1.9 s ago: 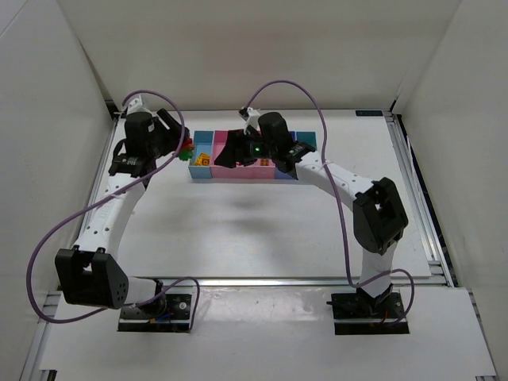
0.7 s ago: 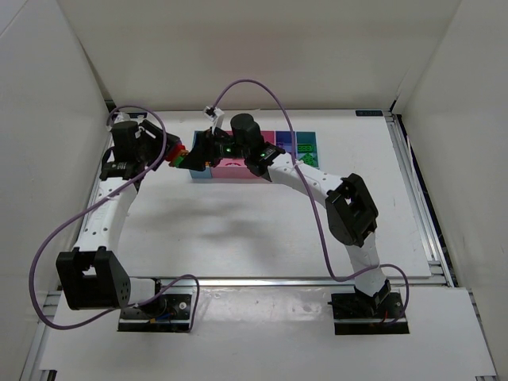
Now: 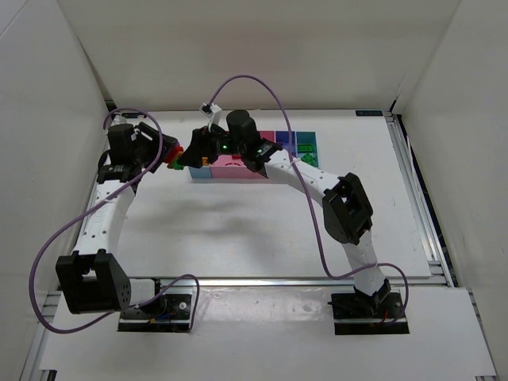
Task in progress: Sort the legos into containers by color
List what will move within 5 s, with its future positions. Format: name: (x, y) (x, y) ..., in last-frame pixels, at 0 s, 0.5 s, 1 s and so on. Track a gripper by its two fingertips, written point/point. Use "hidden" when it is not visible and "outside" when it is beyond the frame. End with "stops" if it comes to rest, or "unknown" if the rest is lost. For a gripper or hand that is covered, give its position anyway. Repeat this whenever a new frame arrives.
purple rounded lego: (170, 148) (171, 148) (171, 148) (170, 155) (168, 171) (172, 189) (208, 212) (222, 219) (226, 216) (231, 217) (233, 218)
red flower-shaped lego: (174, 154) (175, 154) (175, 153) (174, 160) (171, 177) (174, 195) (205, 215) (219, 223) (223, 220) (230, 221) (233, 224)
brown flat lego: (175, 160) (176, 160) (176, 161) (186, 164) (209, 170) (233, 173) (258, 172) (274, 178) (281, 180) (283, 180) (273, 181)
green lego: (179, 164) (179, 164) (180, 164) (180, 164) hidden hidden hidden hidden hidden hidden (270, 183)
robot's left gripper: (165, 155)/(175, 139) (166, 153)/(177, 139) (167, 151)/(179, 138) (154, 150)/(165, 136) (140, 156)/(152, 142) (168, 193)/(183, 185) (213, 210)/(227, 217) (219, 217)/(232, 225) (225, 215)/(237, 222) (213, 186)/(232, 192) (217, 163)/(225, 166)
robot's right gripper: (177, 161)/(189, 154) (176, 164)/(187, 159) (178, 165)/(183, 163) (176, 168)/(181, 166) (193, 176)/(198, 172) (235, 180)/(239, 173) (254, 176)/(258, 168) (276, 185)/(280, 177) (283, 187)/(286, 179) (284, 186)/(287, 178) (275, 189)/(277, 181)

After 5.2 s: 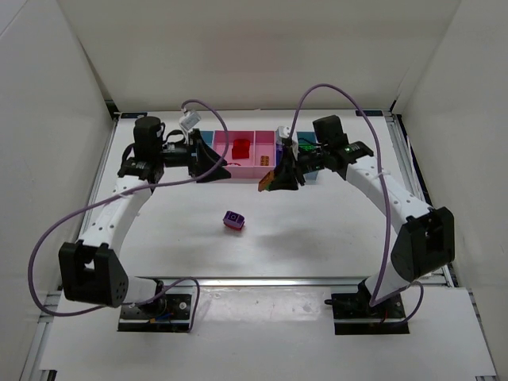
brown flat lego: (266, 181) (255, 182) (250, 180) (247, 176) (245, 174) (245, 174) (237, 162) (230, 153) (219, 148) (219, 145) (225, 146)
green lego: (270, 183) (259, 184) (254, 182) (252, 180) (249, 178) (249, 178) (254, 181) (271, 174) (303, 153) (304, 156) (306, 160)
robot's left gripper: (227, 163)/(231, 174) (235, 165)/(237, 185) (243, 166)/(245, 182) (244, 165)/(247, 182) (245, 165)/(247, 181) (245, 169)/(247, 176) (241, 166)/(243, 173) (229, 151)/(233, 157) (217, 148)/(223, 152) (218, 145)/(224, 148) (222, 146)/(228, 148)
robot's right gripper: (269, 187)/(268, 179) (258, 186)/(254, 179) (252, 185)/(249, 178) (247, 183)/(245, 176) (246, 180)/(244, 173) (246, 180)/(244, 173) (251, 185)/(249, 178) (269, 179)/(270, 172) (299, 155)/(304, 153) (302, 156)/(308, 154) (302, 154)/(317, 150)

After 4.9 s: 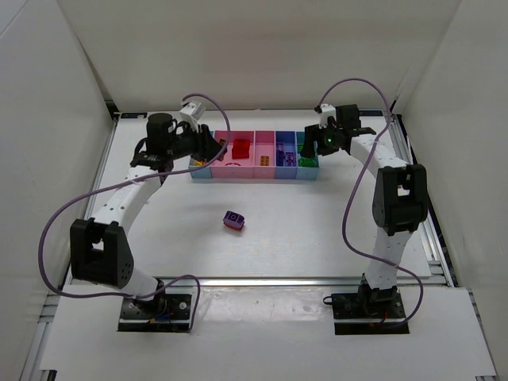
brown flat lego: (221, 147) (247, 142) (261, 147) (266, 154) (266, 159) stops
robot's left gripper: (221, 146)/(227, 149) (249, 137)/(254, 139) (263, 149)/(270, 149) (260, 146)/(272, 146) (258, 144)/(267, 149) (229, 203)/(226, 218) (237, 217)/(230, 234) (238, 214)/(231, 230) (238, 212)/(232, 228) stops
robot's right gripper: (302, 154)/(317, 150) (303, 146)/(320, 142) (317, 141)/(335, 139) (319, 141)/(337, 139) (313, 154)/(328, 150) (311, 160)/(324, 153) (311, 164)/(324, 157) stops

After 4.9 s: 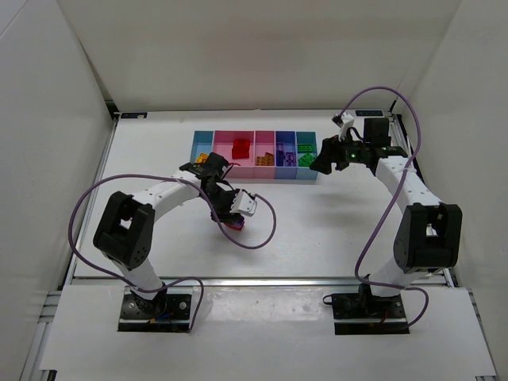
purple rounded lego: (233, 218) (234, 209) (236, 170) (233, 144) (227, 140) (230, 141) (233, 144) (234, 146) (220, 138) (228, 137) (217, 131)
red flower-shaped lego: (233, 224) (235, 214) (241, 175) (241, 147) (236, 143) (239, 145) (241, 147) (242, 148) (257, 155) (280, 157) (260, 153)
robot's left gripper: (238, 211)/(234, 224) (237, 214)/(234, 223) (239, 168)/(242, 174) (234, 141)/(236, 142) (228, 139)/(230, 139) (230, 141)/(231, 141) (235, 145)/(236, 145) (235, 145)/(236, 146) (216, 136)/(218, 136) (235, 140)/(237, 141) (208, 128)/(212, 128)
robot's right gripper: (310, 166)/(323, 159) (310, 166)/(323, 159) (299, 168)/(305, 161) (263, 173)/(260, 163) (253, 158)/(251, 151) (243, 157)/(241, 151) (241, 154)/(240, 149) (240, 154)/(240, 152) (254, 163)/(253, 161) (283, 162)/(285, 159) (248, 149)/(251, 145)

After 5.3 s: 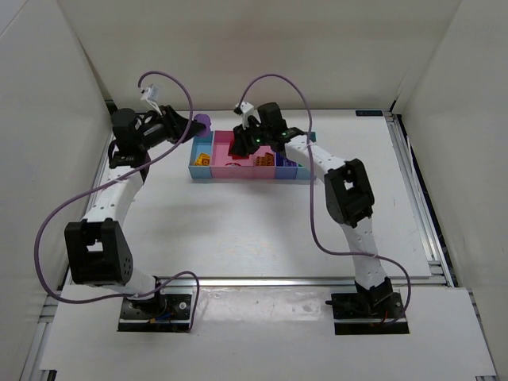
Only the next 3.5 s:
purple rounded lego: (202, 125) (202, 130) (247, 139) (278, 143) (285, 148) (284, 155) stops
red flower-shaped lego: (235, 149) (224, 156) (224, 156) (224, 156) hidden hidden (224, 156) (224, 156)
robot's left gripper: (200, 124)/(204, 125) (200, 129)/(205, 129) (247, 138)/(251, 139) (276, 143)/(282, 144) (286, 149)/(292, 150) (277, 138)/(295, 143) (243, 110)/(263, 115) (140, 155)/(163, 150)
robot's right gripper: (231, 152)/(236, 147) (233, 157)/(248, 144) (327, 111)/(352, 104) (332, 146)/(355, 143) (338, 146)/(361, 144) (337, 145)/(359, 144) (332, 151)/(353, 148) (337, 160)/(357, 155)

